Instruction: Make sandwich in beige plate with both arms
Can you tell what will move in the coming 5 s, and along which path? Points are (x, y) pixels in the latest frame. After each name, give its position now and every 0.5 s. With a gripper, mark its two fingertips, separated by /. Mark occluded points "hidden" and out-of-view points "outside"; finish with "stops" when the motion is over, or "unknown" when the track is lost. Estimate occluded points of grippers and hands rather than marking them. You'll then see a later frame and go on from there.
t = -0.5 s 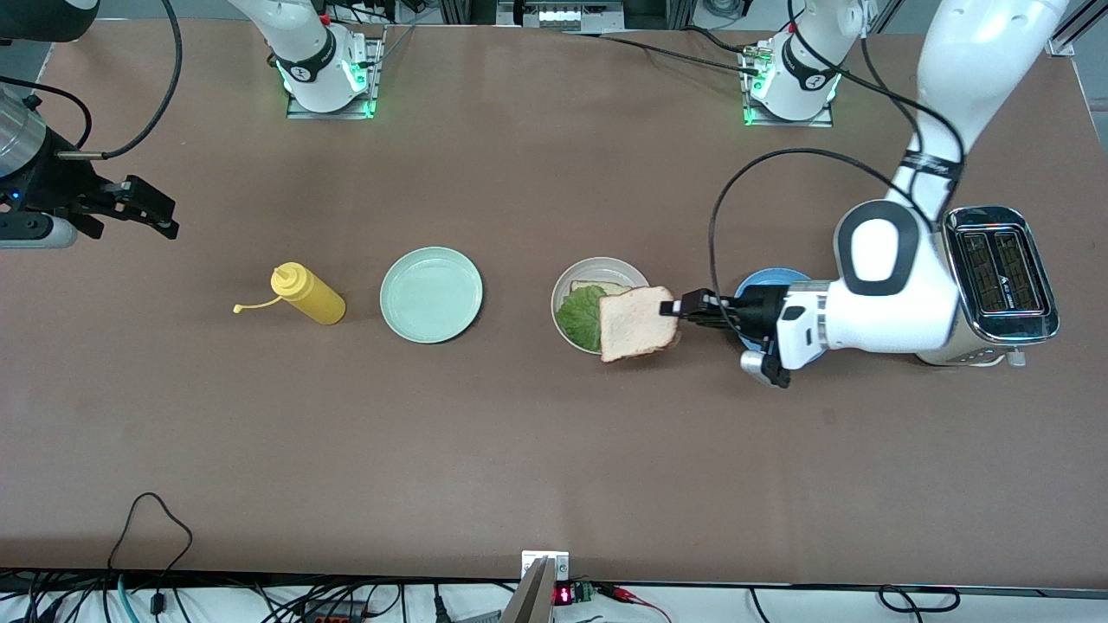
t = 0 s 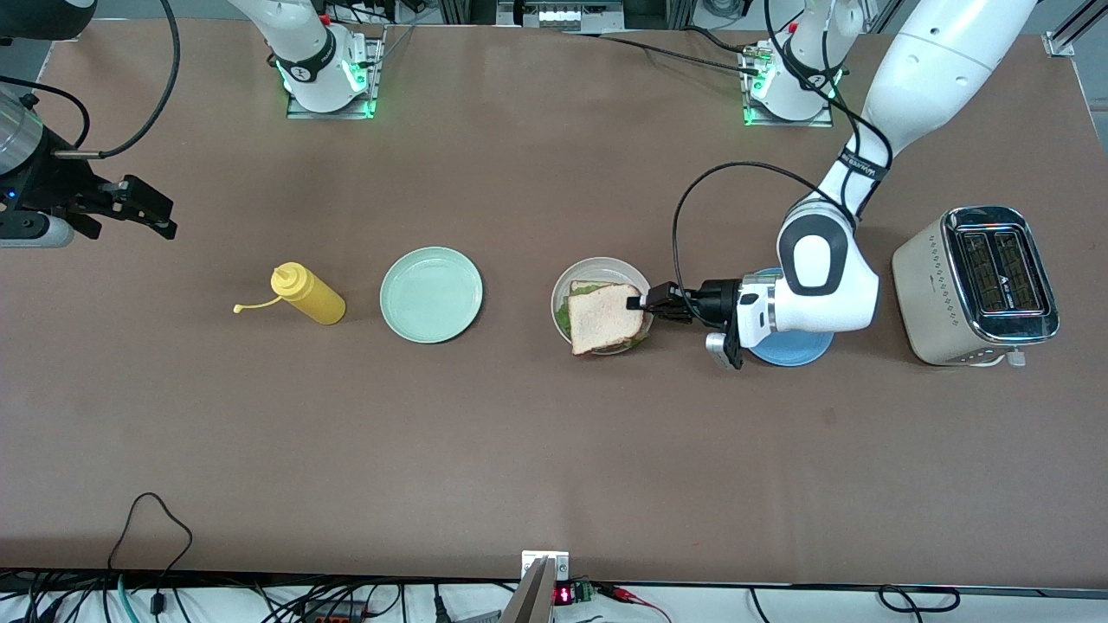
robot's left gripper: (629, 305)/(631, 306) (631, 307)/(632, 308) (630, 299)/(637, 306) (642, 293)/(658, 309) (655, 278)/(674, 299) (711, 265)/(743, 288) (830, 242)/(879, 266) (896, 211)/(962, 232) (923, 216)/(994, 226) (911, 207)/(979, 218) (908, 206)/(976, 216)

